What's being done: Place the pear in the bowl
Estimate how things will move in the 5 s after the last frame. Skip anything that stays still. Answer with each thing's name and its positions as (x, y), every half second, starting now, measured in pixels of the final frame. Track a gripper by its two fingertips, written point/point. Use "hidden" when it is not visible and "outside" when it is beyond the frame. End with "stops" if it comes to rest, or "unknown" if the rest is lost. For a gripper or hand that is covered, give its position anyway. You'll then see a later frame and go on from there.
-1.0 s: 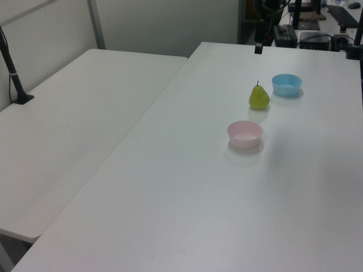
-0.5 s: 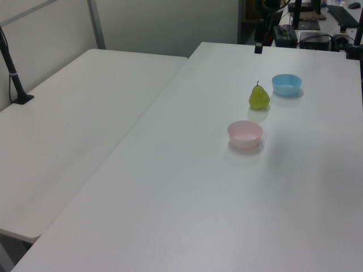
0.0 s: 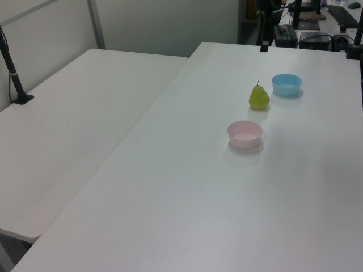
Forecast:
green pear: (259, 98) (259, 98) (259, 98) (259, 98) (259, 99) (256, 89) (253, 63) (254, 49) (253, 74) (249, 107) (247, 126)
gripper: (261, 41)/(264, 52) (270, 47)/(273, 59) (265, 71)/(263, 83) (259, 88)/(255, 100) (260, 95)/(257, 106) (257, 94)/(255, 102) (251, 61)/(248, 69) (255, 44)/(252, 51) (254, 75)/(250, 83) (250, 110)/(247, 119) (246, 125)/(243, 135)

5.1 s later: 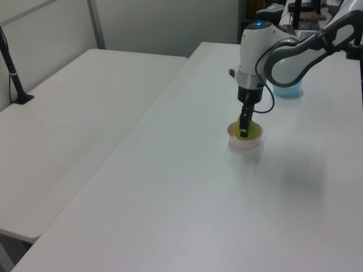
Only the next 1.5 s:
gripper: (247, 127)/(243, 136) (246, 122)/(241, 136) (244, 88)/(238, 100) (266, 42)/(259, 52)

